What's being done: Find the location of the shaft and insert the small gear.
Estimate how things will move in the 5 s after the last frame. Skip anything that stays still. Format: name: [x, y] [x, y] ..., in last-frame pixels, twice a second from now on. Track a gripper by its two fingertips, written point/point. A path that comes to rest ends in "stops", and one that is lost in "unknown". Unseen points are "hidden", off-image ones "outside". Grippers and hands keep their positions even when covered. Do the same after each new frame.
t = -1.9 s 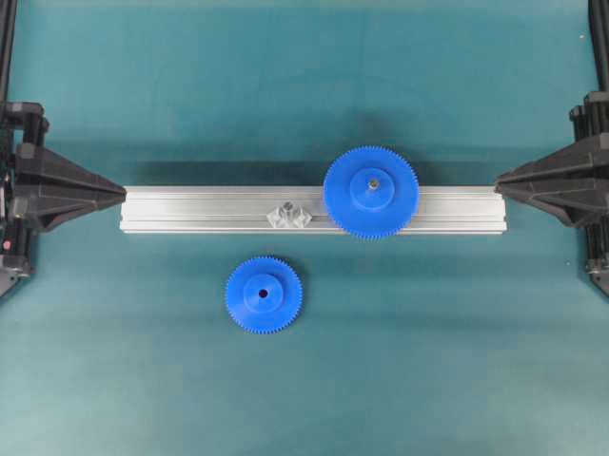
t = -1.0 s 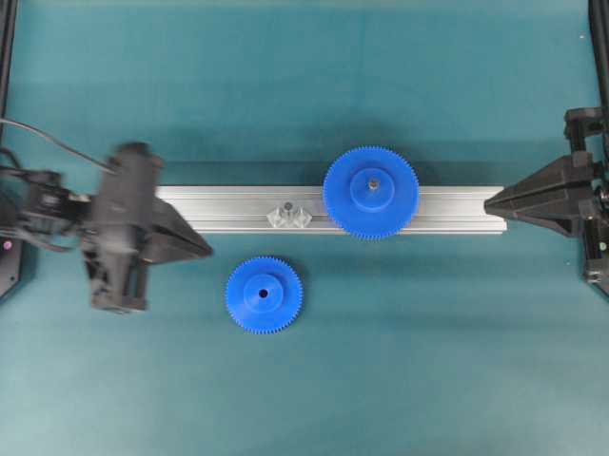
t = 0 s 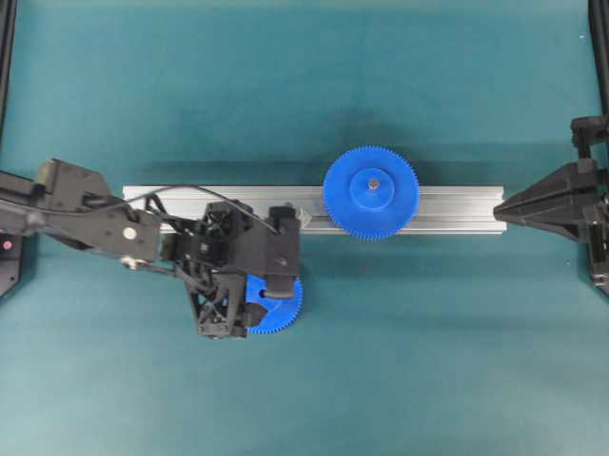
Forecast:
small blue gear: [264, 294] [264, 294] [264, 294] [250, 294] [250, 277] [267, 227] [283, 215] [297, 212] [298, 209] [290, 207] [289, 207]
robot's left gripper: [283, 257]/[278, 319] [282, 261]/[278, 321] [280, 265]/[279, 325] [273, 275]/[272, 317] [276, 256]/[271, 302] [287, 191]/[283, 238] [303, 187]/[300, 233] [305, 183]/[302, 228] [286, 179]/[283, 222] [272, 180]/[269, 223] [280, 173]/[279, 217]
robot's right gripper: [500, 208]/[500, 203] [503, 209]/[503, 204] [503, 209]/[503, 205] [506, 209]/[505, 205] [508, 208]/[508, 204] [509, 207]/[509, 203] [511, 207]/[511, 203] [515, 205]/[515, 201] stops

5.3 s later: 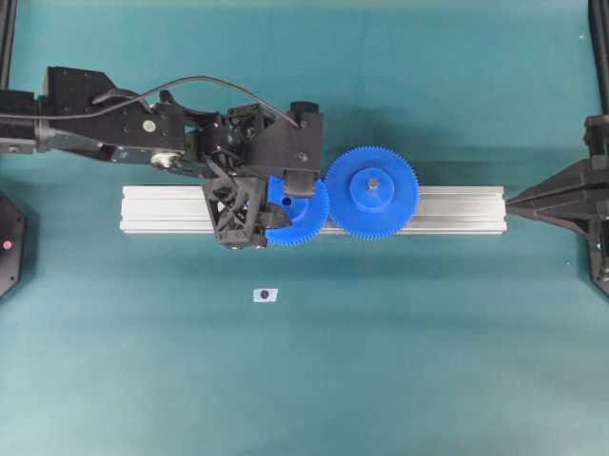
robot's left gripper: [283, 172]/[281, 216] [294, 169]/[292, 229] [291, 166]/[292, 229] [258, 155]/[261, 223] [281, 168]/[283, 194] [253, 179]/[253, 197] [208, 176]/[208, 195] [195, 178]/[195, 196] stops

